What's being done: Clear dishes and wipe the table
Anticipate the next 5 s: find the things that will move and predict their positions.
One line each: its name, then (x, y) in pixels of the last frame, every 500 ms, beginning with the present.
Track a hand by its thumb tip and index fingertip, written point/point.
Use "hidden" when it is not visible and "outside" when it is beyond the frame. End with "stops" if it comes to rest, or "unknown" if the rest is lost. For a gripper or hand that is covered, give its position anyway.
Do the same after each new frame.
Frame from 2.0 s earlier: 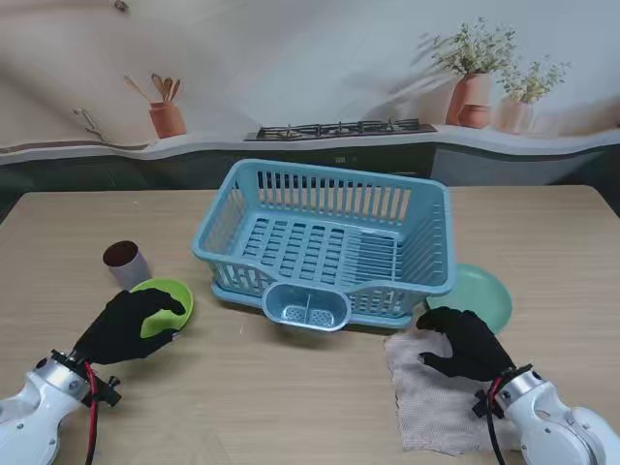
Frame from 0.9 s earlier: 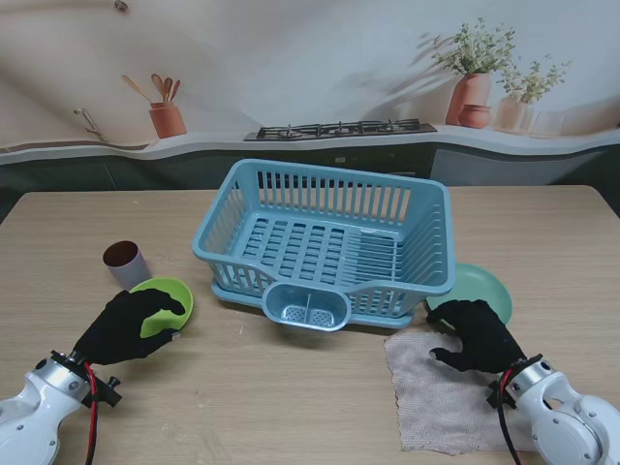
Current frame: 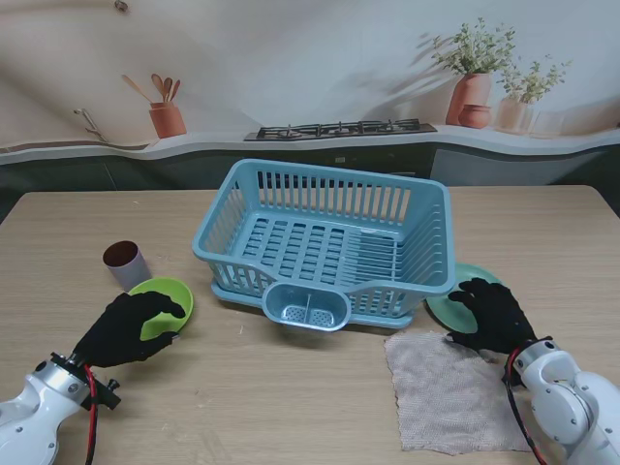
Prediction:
teal plate: (469, 300) (468, 300) (471, 294) (472, 288) (474, 282) (473, 277) (473, 270) (492, 257) (485, 232) (457, 222) (428, 211)
right black-gloved robot hand: (448, 337)/(449, 296) (447, 337)/(450, 298) (452, 330)/(453, 297) (464, 318)/(460, 292) (475, 306)/(466, 287) (484, 296)/(475, 281) (491, 286)/(487, 270) (497, 267)/(493, 252) (495, 243)/(490, 229) (468, 231)/(463, 217) (441, 220)/(435, 204)

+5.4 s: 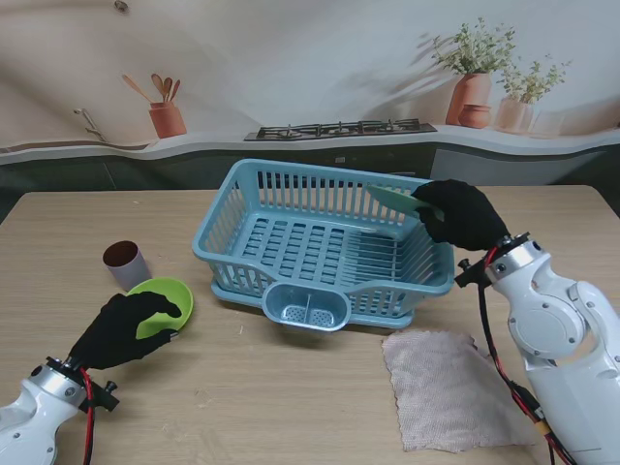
teal plate: (405, 203) (384, 230) (361, 257) (359, 261) (358, 263) (358, 264) (358, 264) (361, 270) (363, 277) (364, 281) (364, 282)
right black-gloved robot hand: (419, 210)/(413, 195) (397, 230)/(389, 213) (373, 251)/(365, 232) (366, 254)/(358, 236) (358, 255)/(351, 236) (360, 256)/(352, 237) (365, 258)/(356, 239) (368, 266)/(358, 251) (370, 270)/(361, 258) (376, 269)/(368, 256) (399, 258)/(389, 242)

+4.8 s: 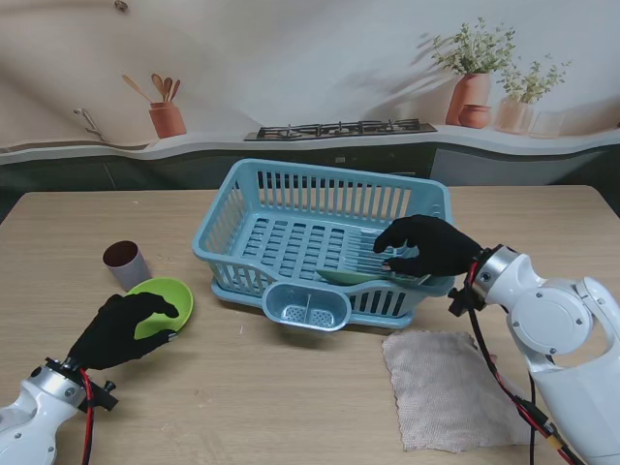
left black-gloved robot hand: (174, 334)/(176, 315) (173, 334)/(175, 316) (173, 335)/(175, 316) (173, 336)/(175, 316) (172, 336)/(174, 317) (170, 336)/(171, 316) (166, 336)/(167, 315) (155, 336)/(158, 314) (145, 339)/(149, 312) (153, 342)/(156, 305) (161, 344)/(162, 308)
right black-gloved robot hand: (385, 265)/(376, 249) (419, 248)/(409, 232) (448, 236)/(441, 223) (460, 250)/(455, 238) (468, 266)/(466, 255) (460, 284)/(458, 272) (457, 295)/(456, 282) (458, 298)/(457, 284) (458, 300)/(457, 285) stops

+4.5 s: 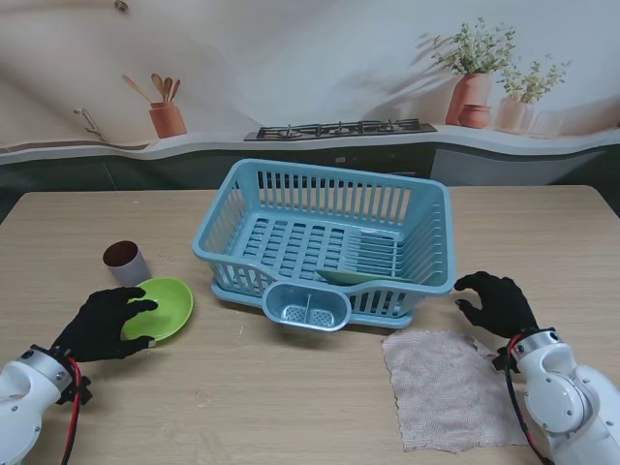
lime green bowl: (155, 310) (155, 310) (154, 310) (151, 306) (148, 302) (143, 305) (136, 315) (123, 315) (115, 290) (120, 242) (153, 206)
left black-gloved robot hand: (153, 342)/(156, 305) (161, 344)/(162, 308) (169, 346)/(169, 311) (165, 344)/(169, 313) (160, 334)/(167, 310) (159, 330)/(163, 311) (155, 337)/(158, 317) (148, 339)/(149, 317) (140, 318)/(140, 295) (142, 271)/(139, 246) (171, 232)/(167, 206)

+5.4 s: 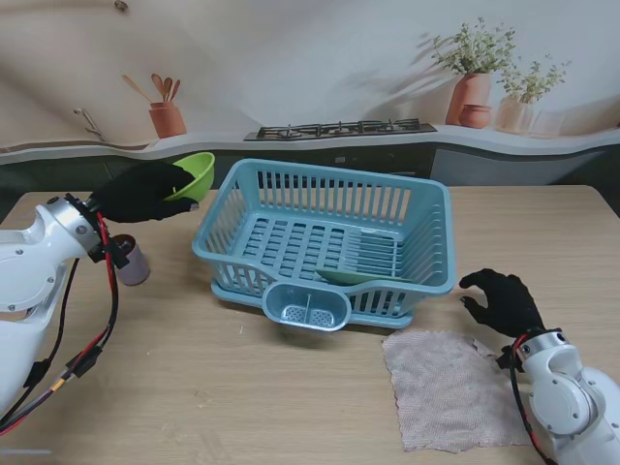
lime green bowl: (182, 181) (231, 183) (272, 187) (290, 196) (297, 207) (303, 213) (309, 219) (317, 226) (321, 229) (327, 234) (332, 236)
left black-gloved robot hand: (197, 205)/(194, 178) (246, 202)/(245, 175) (288, 202)/(289, 174) (308, 208)/(310, 181) (317, 217)/(319, 192) (325, 221)/(327, 197) (331, 226)/(332, 201) (339, 233)/(340, 208) (343, 233)/(344, 209) (341, 238)/(344, 215) (342, 242)/(346, 223)

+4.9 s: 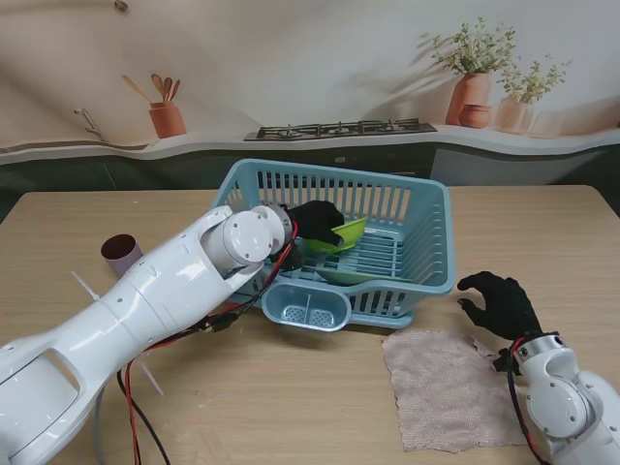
lime green bowl: (331, 235) (336, 239) (340, 243) stops
left black-gloved robot hand: (341, 241)/(345, 221) (347, 245)/(351, 232) (347, 241)/(350, 234) (344, 232)/(349, 224) (326, 220)/(333, 212) (283, 213)/(290, 204) (233, 213)/(240, 200) (184, 221)/(190, 207) (152, 237)/(157, 220) (134, 262)/(138, 238) (129, 275)/(133, 242)
right black-gloved robot hand: (459, 301)/(459, 287) (459, 301)/(459, 287) (458, 301)/(458, 287) (457, 301)/(456, 287) (456, 301)/(455, 287) (454, 303)/(454, 289) (449, 305)/(452, 290) (449, 307)/(451, 293) (447, 309)/(448, 295) (444, 311)/(444, 297) (443, 312)/(443, 297)

